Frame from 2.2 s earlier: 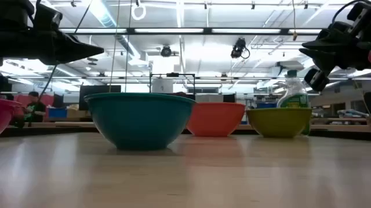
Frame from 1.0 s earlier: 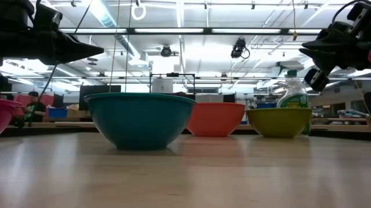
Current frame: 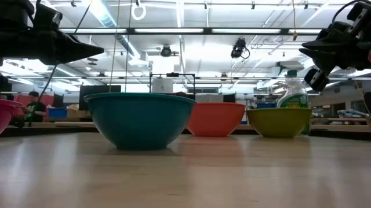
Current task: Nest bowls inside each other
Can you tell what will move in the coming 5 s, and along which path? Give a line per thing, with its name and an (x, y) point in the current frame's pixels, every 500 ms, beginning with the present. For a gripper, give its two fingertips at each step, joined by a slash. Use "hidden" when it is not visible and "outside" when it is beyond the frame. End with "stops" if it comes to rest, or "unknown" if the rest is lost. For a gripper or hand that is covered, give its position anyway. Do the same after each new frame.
robot's left gripper: (103, 51)/(102, 51) (103, 51)/(102, 51) (96, 16)/(95, 12) (88, 0)/outside (88, 5)/outside (89, 15)/(87, 7) (99, 25)/(99, 17) (116, 48)/(119, 43) (118, 68)/(124, 61) (117, 72)/(124, 66) (113, 73)/(119, 66)
robot's right gripper: (301, 46)/(300, 49) (301, 46)/(300, 49) (301, 46)/(300, 49) (287, 40)/(286, 43) (292, 26)/(291, 28) (290, 23)/(289, 25) (257, 31)/(257, 33) (226, 50)/(226, 51) (223, 85)/(222, 86) (222, 116)/(218, 113) (217, 118)/(216, 118)

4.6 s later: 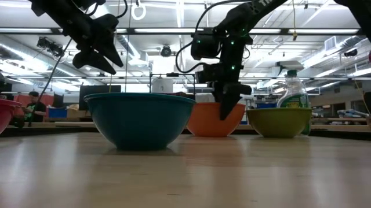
orange bowl: (213, 119) (209, 119) (198, 80) (269, 38) (338, 5) hidden hidden hidden hidden hidden hidden
robot's left gripper: (115, 73)/(121, 66) (113, 71)/(119, 64) (116, 62)/(122, 54) (123, 48)/(128, 40) (123, 52)/(129, 46) (131, 52)/(138, 46) stops
robot's right gripper: (220, 120)/(217, 118) (217, 117)/(217, 117) (207, 77)/(207, 76) outside outside outside outside outside outside outside (299, 50)/(301, 55)

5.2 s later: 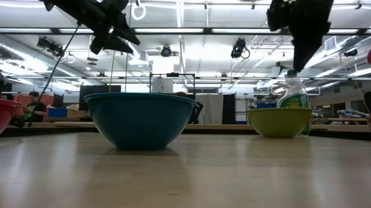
yellow-green bowl: (279, 122) (279, 122) (279, 122) (276, 111) (284, 67) (332, 24) (369, 16) hidden hidden hidden hidden
robot's left gripper: (133, 51)/(139, 44) (133, 51)/(139, 44) (133, 52)/(139, 44) (131, 54)/(137, 47) (131, 54)/(137, 47) (137, 47)/(140, 39) (147, 23)/(148, 14) (146, 37)/(147, 28) (150, 43)/(151, 32) (147, 60)/(149, 42) (140, 66)/(142, 47)
robot's right gripper: (296, 69)/(297, 72) (283, 97)/(279, 96) (282, 118)/(279, 117) (281, 114)/(281, 114) (294, 51)/(293, 51) outside outside outside outside outside outside/(264, 4)

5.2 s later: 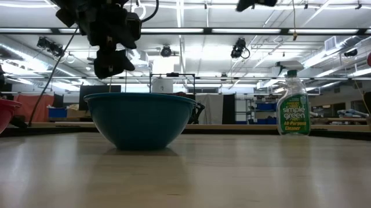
teal bowl: (140, 120) (140, 120) (140, 120) (143, 119) (155, 115) (169, 118) (183, 120) (192, 121) hidden hidden hidden
robot's left gripper: (133, 69)/(135, 50) (126, 63)/(127, 47) (119, 71)/(121, 58) (72, 94)/(72, 88) (69, 82)/(70, 74) (63, 79)/(63, 71) (65, 77)/(64, 70) (79, 71)/(78, 62) (95, 59)/(88, 44) (90, 73)/(83, 57) (82, 69)/(74, 51)
robot's right gripper: outside/(238, 10) (182, 39)/(189, 51) (170, 79)/(177, 87) (163, 89)/(169, 97) (163, 105)/(169, 111) (174, 104)/(180, 107) (188, 127)/(192, 128) (225, 69)/(225, 69) outside outside outside

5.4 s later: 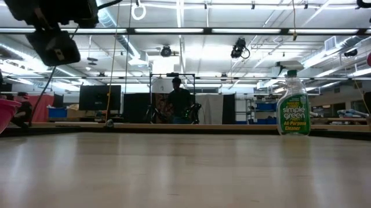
pink bowl: (2, 117) (2, 116) (2, 116) (2, 116) (118, 83) (192, 56) (201, 37) (203, 32) (211, 33) hidden hidden
robot's left gripper: (40, 51)/(21, 21) outside (8, 120)/outside outside (111, 108)/(111, 108) (186, 67)/(186, 67) (191, 50)/(191, 50) (193, 43)/(194, 43) (194, 43)/(207, 27) (177, 23)/(188, 6) (170, 19)/(180, 3)
robot's right gripper: outside outside outside/(368, 3) outside (325, 8)/(318, 18) (236, 31)/(241, 35) (215, 20)/(221, 24) (216, 27)/(219, 29) (217, 30)/(218, 31) (264, 30)/(264, 31) outside

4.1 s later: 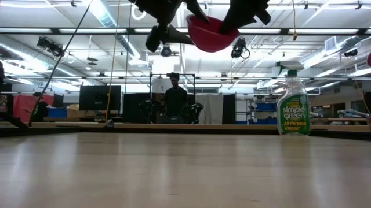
robot's left gripper: (195, 41)/(209, 24) (172, 21)/(183, 4) (170, 19)/(180, 3) (170, 19)/(181, 2) (170, 19)/(181, 1) (170, 19)/(181, 1) (168, 22)/(179, 5) (168, 20)/(177, 3) (140, 22)/(144, 12) (122, 44)/(124, 35) (107, 36)/(107, 29)
robot's right gripper: (220, 33)/(220, 33) (289, 11)/(289, 13) outside outside outside outside outside outside (320, 25)/(321, 38) (298, 43)/(300, 54) (306, 23)/(306, 34)

